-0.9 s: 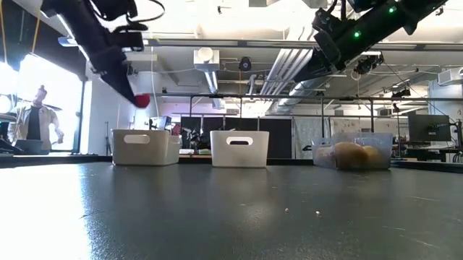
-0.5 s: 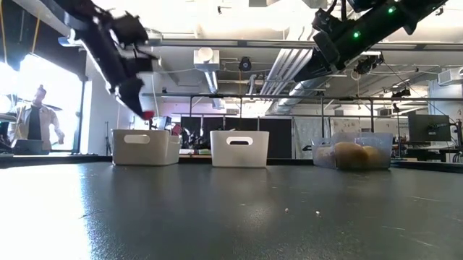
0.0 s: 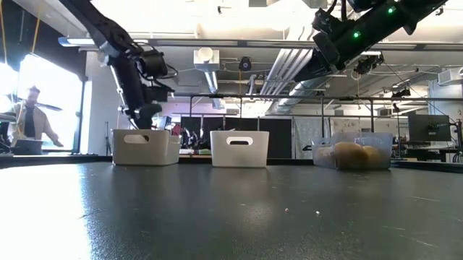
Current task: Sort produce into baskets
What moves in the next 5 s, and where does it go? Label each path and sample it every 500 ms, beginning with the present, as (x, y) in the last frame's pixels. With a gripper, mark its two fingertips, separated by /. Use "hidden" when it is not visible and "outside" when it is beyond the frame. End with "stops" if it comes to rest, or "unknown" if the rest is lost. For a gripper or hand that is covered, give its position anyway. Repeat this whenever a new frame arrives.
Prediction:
left gripper: (150, 141)/(142, 139) (161, 129)/(154, 128) (165, 104)/(161, 103) (154, 71)/(153, 68) (136, 60)/(135, 58) (124, 62)/(124, 61) (123, 70)/(123, 68) (125, 75)/(124, 73) stops
right gripper: (294, 81)/(294, 79) (294, 81)/(294, 79) (297, 88)/(297, 86) (313, 96)/(314, 94) (336, 91)/(337, 88) (347, 82)/(348, 80) (352, 78)/(352, 76) (352, 84)/(352, 82) stops

